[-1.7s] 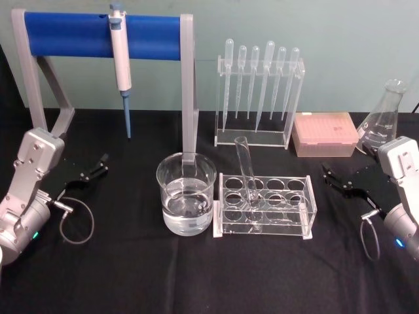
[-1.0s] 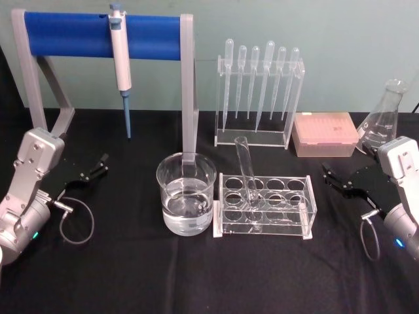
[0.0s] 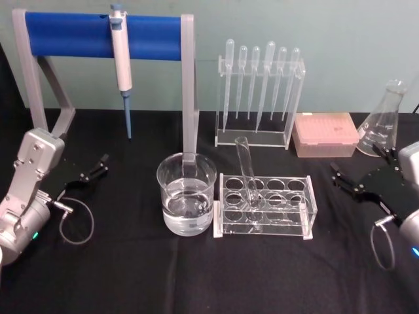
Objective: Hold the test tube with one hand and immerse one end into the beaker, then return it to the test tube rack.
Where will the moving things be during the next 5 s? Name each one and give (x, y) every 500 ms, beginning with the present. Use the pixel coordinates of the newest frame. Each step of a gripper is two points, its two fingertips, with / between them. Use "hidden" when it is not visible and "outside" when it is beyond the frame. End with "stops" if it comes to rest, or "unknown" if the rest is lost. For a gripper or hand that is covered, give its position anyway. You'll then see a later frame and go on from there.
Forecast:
glass test tube: (249, 184) (249, 184) (249, 184) (249, 184) (249, 180) (254, 161) (261, 140) stops
robot's right gripper: (334, 169)/(374, 148) (277, 190)/(309, 159) (233, 185)/(260, 154) (226, 177)/(246, 153) (234, 169)/(242, 161) (243, 141)/(250, 134) (254, 121)/(262, 114) stops

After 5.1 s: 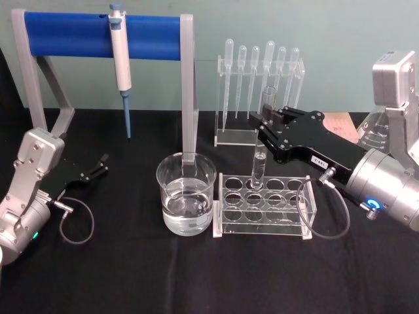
glass test tube: (263, 139) (263, 139) (263, 139) (263, 139) (263, 139) (261, 137) (259, 135) (257, 133) (233, 147) (208, 161) (189, 172)
robot's right gripper: (253, 121)/(262, 114) (253, 121)/(262, 114) (253, 121)/(262, 114) (253, 121)/(262, 114) (253, 121)/(262, 114) (253, 121)/(262, 114) (253, 121)/(262, 114) (246, 115)/(254, 108) (180, 105)/(188, 98) (174, 145)/(181, 138) (178, 156)/(184, 149)

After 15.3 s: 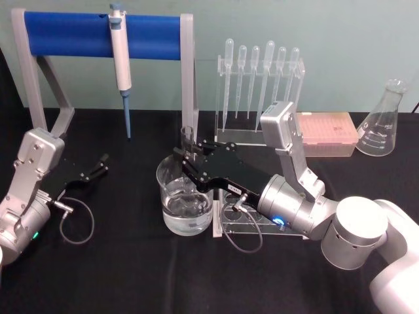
glass test tube: (189, 171) (189, 171) (189, 171) (189, 171) (188, 165) (190, 128) (224, 115) (265, 140) (258, 161) (252, 177) (249, 184)
robot's right gripper: (177, 155)/(184, 148) (177, 155)/(184, 148) (177, 155)/(184, 148) (177, 155)/(184, 148) (177, 155)/(184, 148) (174, 112)/(182, 105) (218, 72)/(226, 65) (258, 127)/(266, 121) (249, 143)/(256, 136) (240, 161)/(248, 154) (238, 170)/(254, 155)

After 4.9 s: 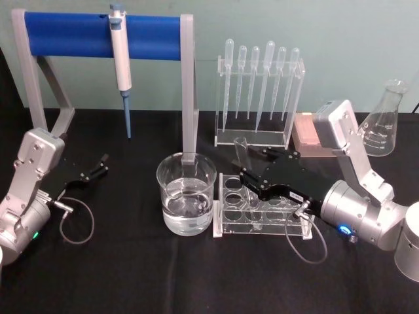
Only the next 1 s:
robot's right gripper: (237, 168)/(250, 155) (284, 194)/(315, 170) (344, 172)/(386, 160)

